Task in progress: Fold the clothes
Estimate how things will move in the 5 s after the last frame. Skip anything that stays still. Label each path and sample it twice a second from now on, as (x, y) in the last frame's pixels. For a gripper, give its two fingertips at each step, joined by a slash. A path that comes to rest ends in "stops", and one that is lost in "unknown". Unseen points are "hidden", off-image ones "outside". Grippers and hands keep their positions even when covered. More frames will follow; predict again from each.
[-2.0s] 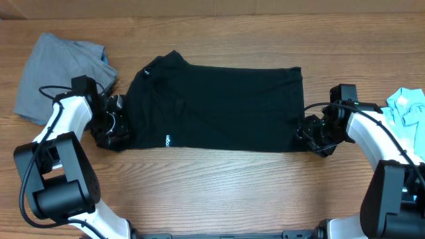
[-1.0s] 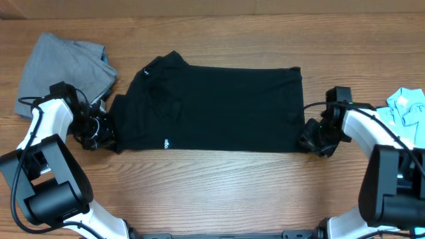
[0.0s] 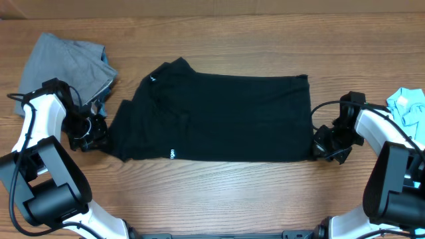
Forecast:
robot's left gripper: (102, 148)/(113, 142) (118, 137)/(129, 131) (135, 136)/(140, 134) (137, 137)/(137, 137) (132, 139)/(143, 136) (133, 138)/(142, 136) (131, 139)/(144, 135) (132, 138)/(143, 135) (129, 138)/(145, 133) (140, 135)/(141, 135) (129, 140)/(133, 138)
robot's right gripper: (316, 158)/(319, 160) (317, 134)/(326, 141) (307, 126)/(316, 131) (314, 124)/(314, 124) (300, 126)/(308, 130) (312, 125)/(312, 125) (311, 129)/(324, 139) (320, 154)/(320, 154) (323, 152)/(332, 160) (319, 131)/(328, 140) (318, 126)/(327, 136)

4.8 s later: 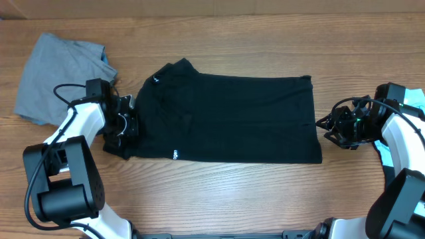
black t-shirt: (216, 118) (216, 118) (216, 118) (216, 118) (216, 118) (213, 127) (208, 141) stops
robot's left gripper: (138, 135)/(138, 135) (126, 131)/(136, 127) (133, 138)/(140, 135) (146, 155)/(155, 152) (149, 154)/(160, 147) (152, 164)/(152, 164) (130, 185)/(134, 181) (123, 179)/(130, 172) (142, 100)/(160, 101) (151, 85)/(168, 91) (156, 94)/(167, 100)
robot's right gripper: (318, 128)/(327, 138) (318, 141)/(329, 153) (308, 158)/(315, 169) (307, 160)/(309, 163) (307, 160)/(309, 163) (310, 165)/(311, 167) (309, 181)/(311, 184) (327, 151)/(335, 161) (329, 130)/(340, 140) stops

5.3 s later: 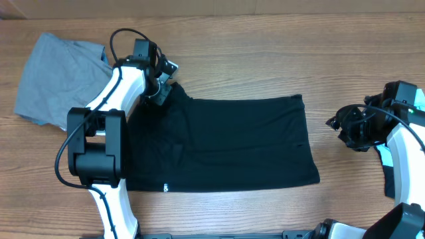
black t-shirt: (208, 143) (208, 143) (209, 143) (209, 144) (210, 146) (211, 152) (210, 155) (209, 159) stops
robot's left gripper: (161, 96)/(161, 96) (157, 100)/(157, 100) (160, 110)/(161, 110) (160, 111)/(160, 112) (154, 112)/(155, 112) (151, 126)/(151, 126) (152, 154)/(152, 154) (151, 154)/(152, 154) (148, 166)/(157, 167) (149, 155)/(159, 156) (155, 163)/(164, 163)
robot's right gripper: (329, 127)/(341, 139) (335, 88)/(346, 96) (294, 94)/(306, 100) (295, 104)/(295, 104) (303, 103)/(303, 103) (307, 122)/(307, 122) (312, 147)/(312, 148) (313, 157)/(313, 157) (312, 169)/(319, 172) (315, 141)/(326, 147) (310, 145)/(314, 148)

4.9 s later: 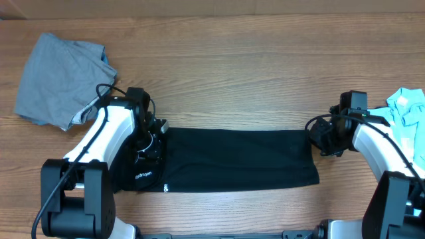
black t-shirt: (209, 160) (210, 160) (210, 160) (210, 160) (210, 160) (209, 160) (208, 160) (208, 160) (199, 162) (192, 164) (192, 164)
robot's left gripper: (154, 163)/(164, 163) (161, 161)/(161, 161) (156, 166)/(162, 166) (168, 160)/(172, 161) (172, 179)/(182, 179) (157, 156)/(164, 155) (130, 144)/(151, 138) (136, 151)/(149, 145) (129, 161)/(129, 161) (113, 164)/(121, 157) (109, 157)/(116, 152)
robot's right gripper: (309, 141)/(318, 147) (314, 147)/(314, 147) (317, 146)/(322, 149) (316, 146)/(323, 152) (316, 146)/(323, 152) (316, 147)/(323, 153) (315, 148)/(324, 155) (313, 149)/(323, 156) (312, 149)/(322, 157) (311, 147)/(321, 154) (309, 142)/(319, 150)

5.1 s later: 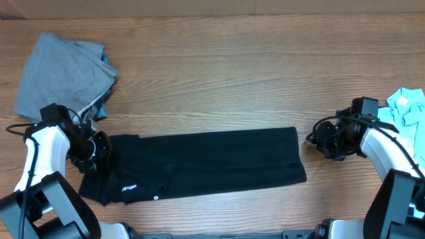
black t-shirt: (192, 164) (192, 164) (195, 163) (218, 150) (218, 150) (214, 140) (209, 133) (208, 132) (208, 132) (211, 133) (221, 133)
robot's left gripper: (115, 158)/(116, 158) (113, 153)/(113, 153) (113, 151)/(113, 151) (115, 148)/(122, 142) (157, 133)/(157, 133) (163, 117)/(163, 117) (152, 100)/(160, 97) (139, 91)/(150, 87) (128, 87)/(142, 85) stops
robot's right gripper: (309, 142)/(319, 149) (295, 140)/(305, 145) (298, 141)/(299, 141) (317, 133)/(323, 139) (324, 129)/(332, 139) (319, 126)/(327, 136) (317, 127)/(332, 138) (312, 139)/(329, 151) (298, 150)/(303, 154) (311, 154)/(311, 155) (322, 147)/(323, 148)

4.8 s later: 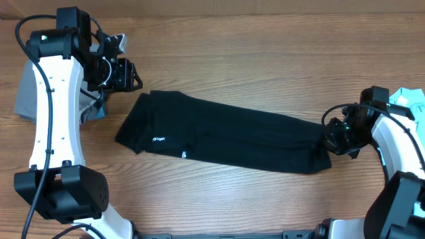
black t-shirt: (221, 133) (221, 133) (222, 133) (222, 133) (224, 134) (228, 135) (228, 135) (228, 135) (229, 136) (234, 135) (223, 134)
robot's right gripper: (323, 149)/(323, 149) (320, 142)/(329, 147) (337, 137)/(350, 150) (316, 146)/(325, 155) (325, 155)/(326, 156) (327, 138)/(343, 149) (328, 145)/(337, 152) (329, 151)/(333, 155) (332, 156)/(332, 156) (333, 147)/(334, 147) (295, 146)/(295, 146)

